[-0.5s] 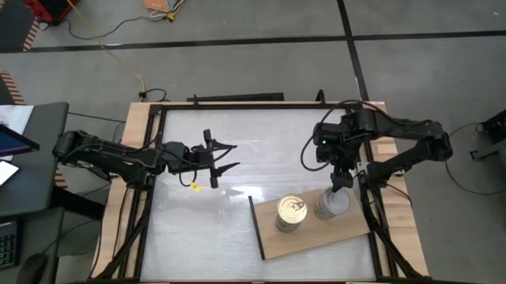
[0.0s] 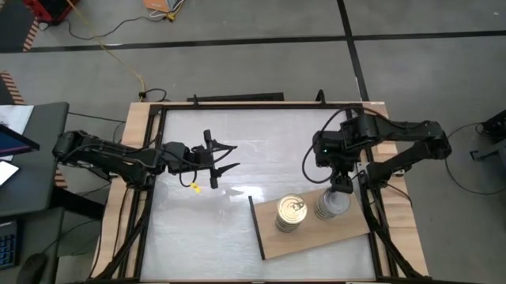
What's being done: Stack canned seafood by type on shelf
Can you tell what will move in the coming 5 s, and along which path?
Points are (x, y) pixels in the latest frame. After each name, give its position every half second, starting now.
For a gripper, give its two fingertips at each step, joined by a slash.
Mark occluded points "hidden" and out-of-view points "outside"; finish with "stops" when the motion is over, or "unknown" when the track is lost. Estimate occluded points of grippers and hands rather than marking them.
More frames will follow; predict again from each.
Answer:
robot's left gripper: (238, 148)/(240, 162) (238, 148)/(240, 162) (237, 148)/(240, 162) (227, 146)/(230, 160) (218, 157)/(220, 169) (210, 160)/(212, 171) (208, 159)/(209, 171) (203, 162)/(205, 174) stops
robot's right gripper: (332, 191)/(333, 178) (331, 187)/(332, 174) (335, 176)/(335, 162) (333, 143)/(336, 130) (329, 135)/(332, 123) (330, 141)/(333, 129) (324, 147)/(327, 135) (323, 146)/(327, 134) stops

